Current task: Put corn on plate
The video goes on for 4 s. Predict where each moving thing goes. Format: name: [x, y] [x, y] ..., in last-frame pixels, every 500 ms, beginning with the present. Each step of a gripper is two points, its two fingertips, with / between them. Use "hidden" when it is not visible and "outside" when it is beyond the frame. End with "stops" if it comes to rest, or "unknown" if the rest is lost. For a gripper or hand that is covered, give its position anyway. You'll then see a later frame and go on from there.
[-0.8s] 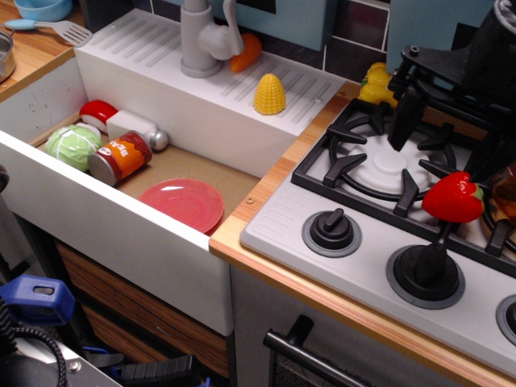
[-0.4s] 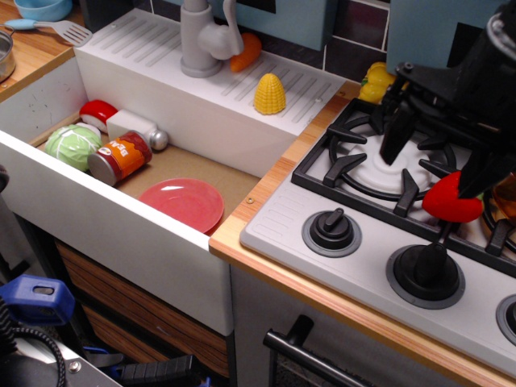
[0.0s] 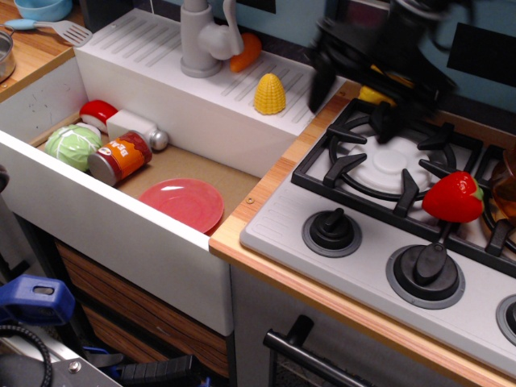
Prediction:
yellow toy corn: [269, 95] [269, 95] [269, 95] [269, 95] [269, 95] [267, 94] [249, 105] [205, 134] [185, 170]
black robot gripper: [314, 110]/[383, 142] [276, 82]/[332, 113] [244, 75]/[290, 104] [227, 93]/[269, 121] [238, 88]/[278, 115] [244, 92]/[279, 114] [230, 107]/[262, 125] [186, 136]/[221, 155] [164, 173]/[201, 191]

